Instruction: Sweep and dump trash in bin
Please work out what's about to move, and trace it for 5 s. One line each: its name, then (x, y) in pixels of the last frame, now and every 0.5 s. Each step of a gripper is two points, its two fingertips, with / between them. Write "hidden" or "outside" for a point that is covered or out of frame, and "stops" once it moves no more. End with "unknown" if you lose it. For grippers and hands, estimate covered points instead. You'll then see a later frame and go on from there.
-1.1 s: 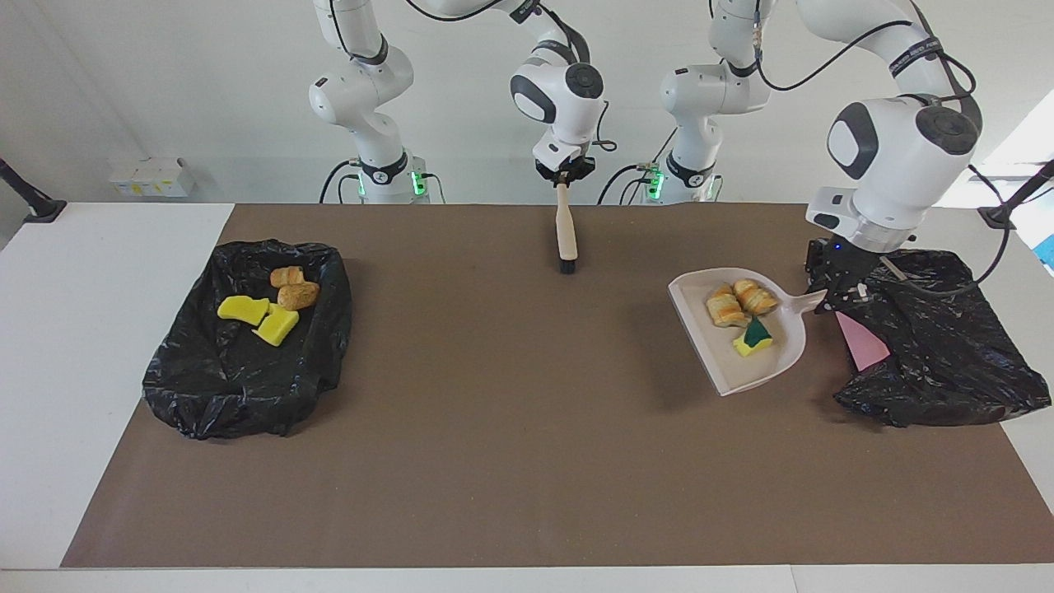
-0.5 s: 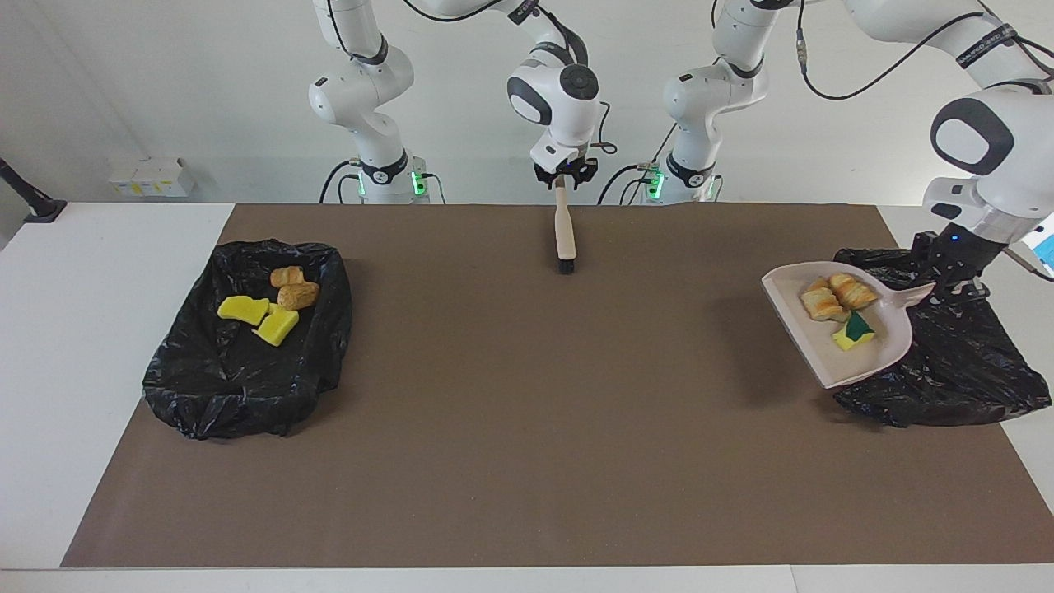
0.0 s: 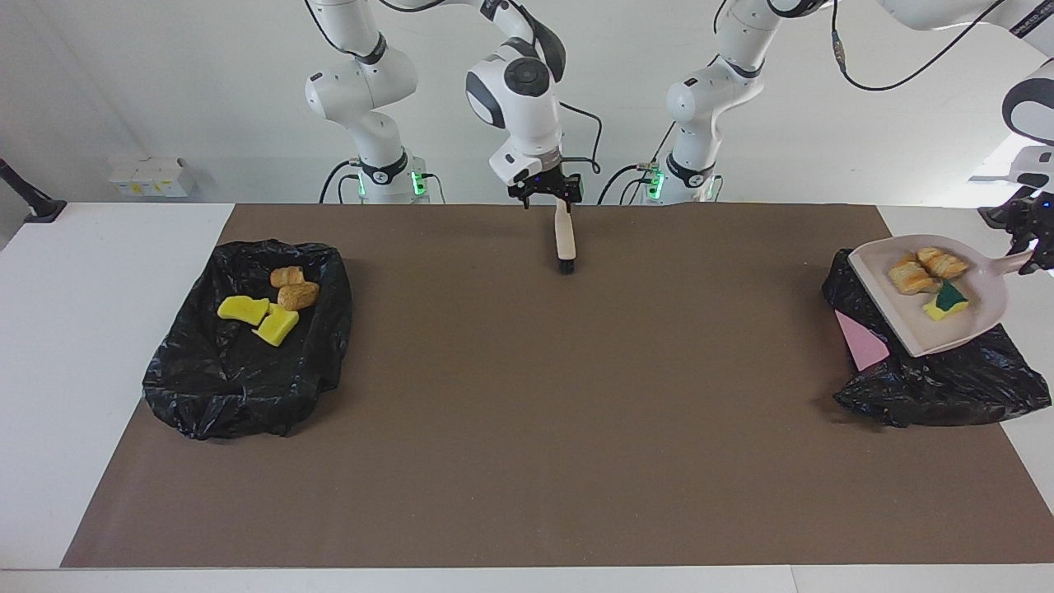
pale pink dustpan: (932, 293) (979, 296) (1004, 292) (1004, 275) (947, 292) (862, 330) (765, 347) (672, 368) (610, 379) (588, 376) (581, 374)
pale bread piece: (911, 277) (948, 283) (891, 317) (884, 318) (884, 318) hidden (884, 318) stops
golden croissant: (942, 264) (973, 270) (922, 305) (924, 303) (924, 303) hidden (924, 303) stops
yellow and green sponge: (945, 301) (989, 308) (931, 345) (939, 341) (939, 341) hidden (939, 341) stops
robot's left gripper: (1017, 256)/(1029, 268) outside outside outside (1020, 230)/(1037, 241) (910, 262)/(928, 271) (775, 276)/(793, 281) (655, 304)/(670, 306) (593, 316)/(608, 317) (567, 317)/(586, 317) (607, 333)/(651, 327)
robot's right gripper: (529, 207)/(567, 211) (436, 242)/(480, 250) (316, 265)/(360, 277) (268, 286)/(305, 301) (268, 295)/(299, 309) (271, 301)/(299, 317) (278, 301)/(302, 320) (287, 307)/(302, 320) (287, 306)/(299, 316) (250, 262)/(287, 281) (238, 174)/(292, 186)

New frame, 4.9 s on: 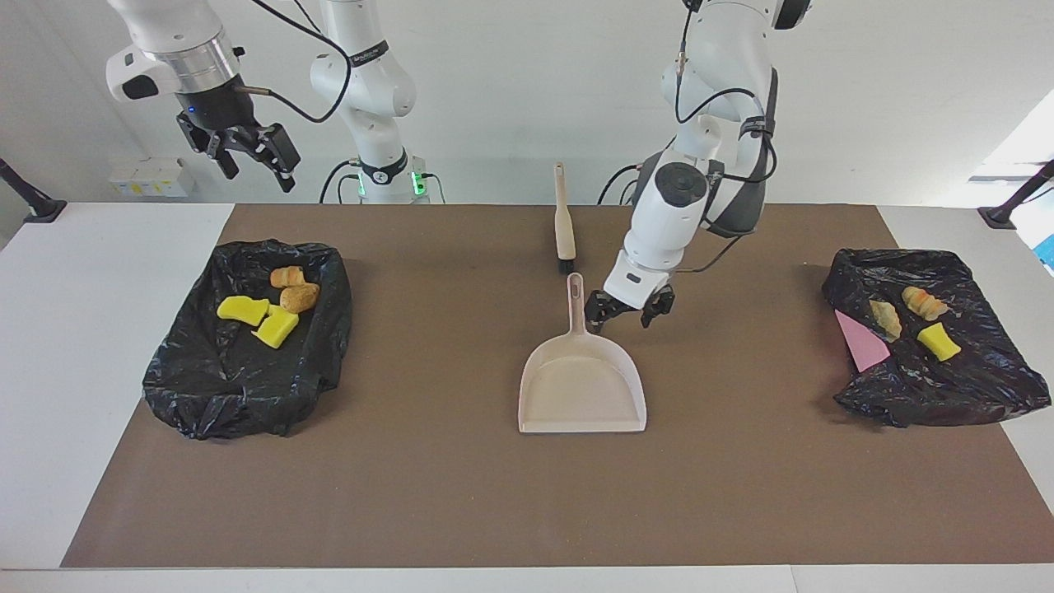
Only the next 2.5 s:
robot's left gripper: (597, 330)/(641, 325) (685, 346)/(731, 342) (769, 320)/(819, 322) (798, 278)/(853, 280) (806, 246)/(863, 248) (805, 234)/(862, 236)
robot's right gripper: (235, 177)/(287, 189) (248, 184)/(306, 195) (261, 178)/(320, 187) (267, 177)/(326, 185) (256, 177)/(315, 186) (253, 177)/(312, 186)

